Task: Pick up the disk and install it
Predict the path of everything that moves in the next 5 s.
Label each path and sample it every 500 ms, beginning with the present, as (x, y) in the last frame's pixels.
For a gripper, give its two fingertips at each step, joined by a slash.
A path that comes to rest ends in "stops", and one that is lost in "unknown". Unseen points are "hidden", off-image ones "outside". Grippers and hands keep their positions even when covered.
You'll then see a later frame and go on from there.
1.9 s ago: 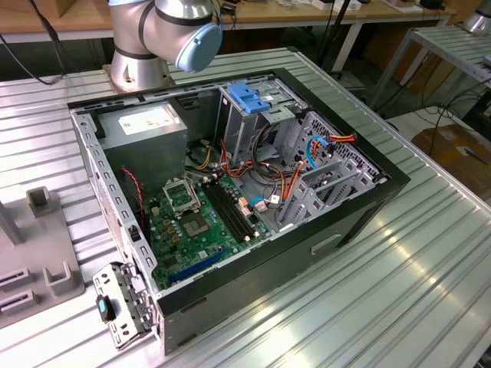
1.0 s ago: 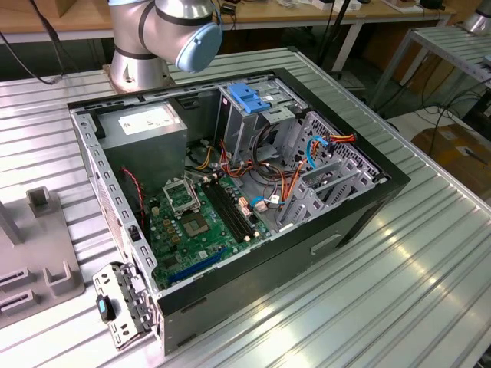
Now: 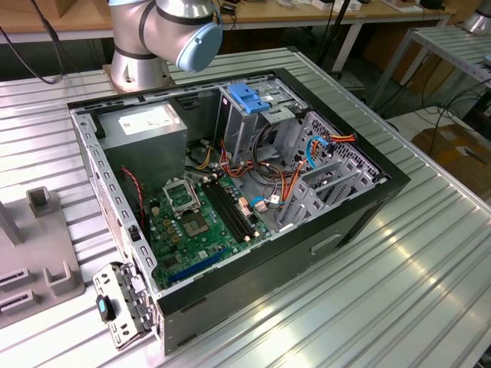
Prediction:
hard disk in blue caddy: hidden hidden hidden hidden hidden hidden hidden (2, 61) (7, 58) (16, 56) (28, 54)
gripper: outside outside outside outside outside outside outside outside outside outside (19, 20)/(24, 33)

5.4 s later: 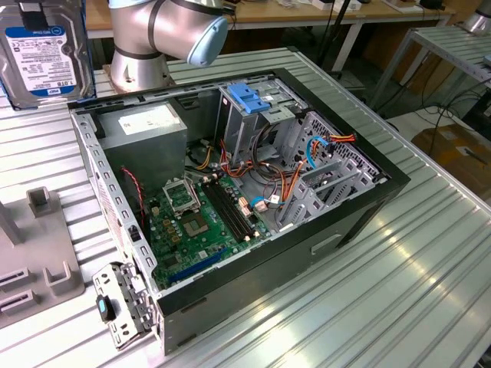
hard disk in blue caddy: (41, 54) (56, 53) (68, 52) (77, 52) (85, 52) (91, 52) (92, 54) (93, 56) (94, 56) (102, 55) (112, 54)
gripper: (34, 19)/(39, 32) (50, 18)/(55, 31) (69, 17)/(75, 29) (85, 16)/(91, 28) (86, 16)/(92, 28) (88, 19)/(94, 31) (90, 22)/(96, 35) (90, 23)/(97, 36) (91, 23)/(97, 36) (97, 23)/(104, 35) (110, 22)/(116, 34)

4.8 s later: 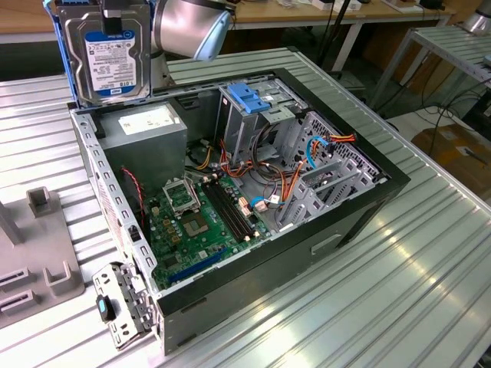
hard disk in blue caddy: (107, 54) (120, 53) (130, 52) (136, 51) (142, 51) (148, 50) (150, 49) (152, 49) (158, 48) (162, 51) (165, 53)
gripper: (105, 22)/(111, 35) (118, 21)/(125, 33) (131, 20)/(138, 32) (143, 19)/(150, 31) (147, 19)/(154, 31) (147, 19)/(154, 31) (147, 19)/(154, 31) (151, 19)/(158, 30) (158, 18)/(165, 30) (163, 21)/(170, 32) (168, 26)/(175, 37)

